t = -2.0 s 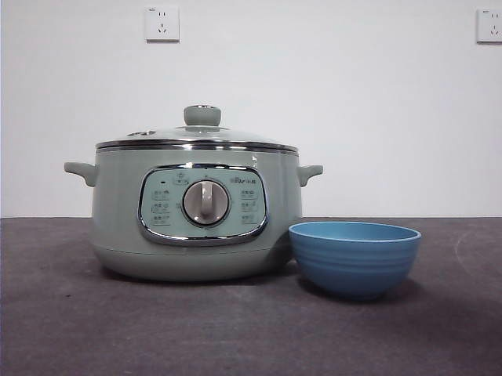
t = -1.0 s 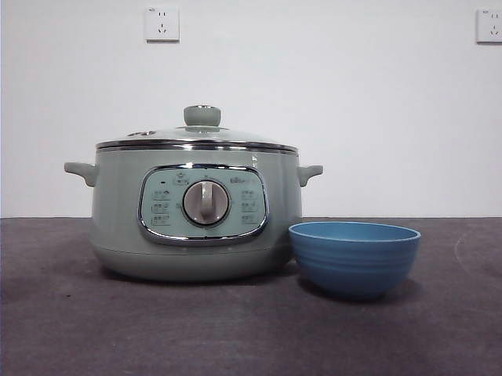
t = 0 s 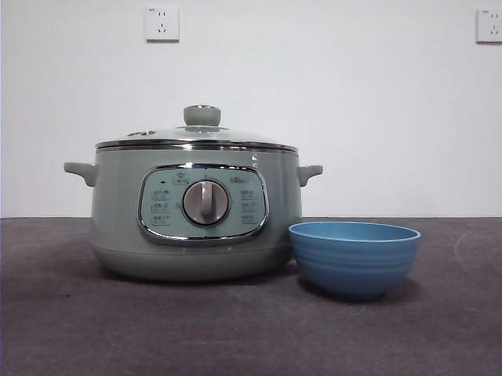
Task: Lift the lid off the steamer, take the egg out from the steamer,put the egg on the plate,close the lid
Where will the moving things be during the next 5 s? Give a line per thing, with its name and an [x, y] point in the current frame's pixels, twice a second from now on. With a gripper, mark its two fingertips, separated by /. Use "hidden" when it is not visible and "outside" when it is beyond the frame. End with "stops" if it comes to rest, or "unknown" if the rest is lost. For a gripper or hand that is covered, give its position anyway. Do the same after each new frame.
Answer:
glass lid with green knob: [197, 133] [197, 133] [197, 133] [197, 133] [197, 133] [197, 133] [197, 133] [196, 131] [189, 92] hidden hidden
left gripper: outside outside outside [140, 40]/[187, 6] [163, 78]/[210, 53] [180, 116]/[227, 104] [185, 128]/[231, 123] [186, 124]/[225, 122] [177, 75]/[215, 73] outside outside
right gripper: outside outside outside outside outside outside outside outside outside [333, 0]/[379, 29] [205, 32]/[264, 73]

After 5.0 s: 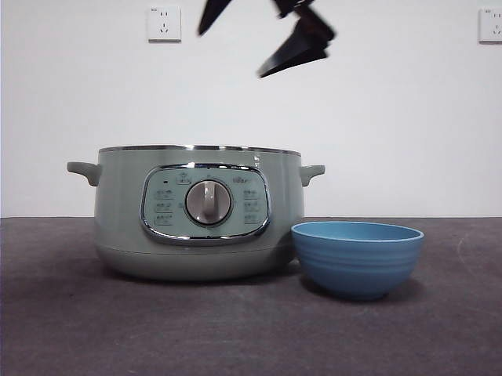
brown egg: hidden hidden hidden hidden hidden [359, 54] [351, 194] [351, 242] hidden hidden hidden
right gripper: [199, 34]/[259, 75] [157, 162]/[216, 171] [160, 196]/[215, 200] [164, 196]/[200, 200] outside [332, 62]/[372, 72] [322, 202]/[367, 203] [320, 250]/[362, 250] [319, 266]/[361, 267] [307, 199]/[364, 203] outside

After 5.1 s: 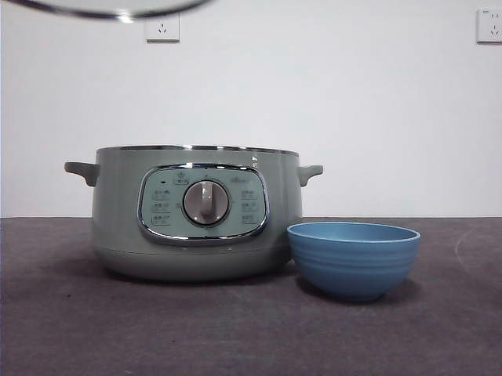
glass lid with green knob: [108, 2] [181, 61] [193, 105] [196, 123] [196, 129] [198, 133] stops
left gripper: outside [171, 37]/[211, 36] [185, 88]/[222, 87] [188, 111]/[224, 110] [188, 121]/[224, 121] [190, 126]/[226, 125] [189, 125]/[229, 123] [175, 101]/[226, 89] [144, 25]/[192, 0] outside outside

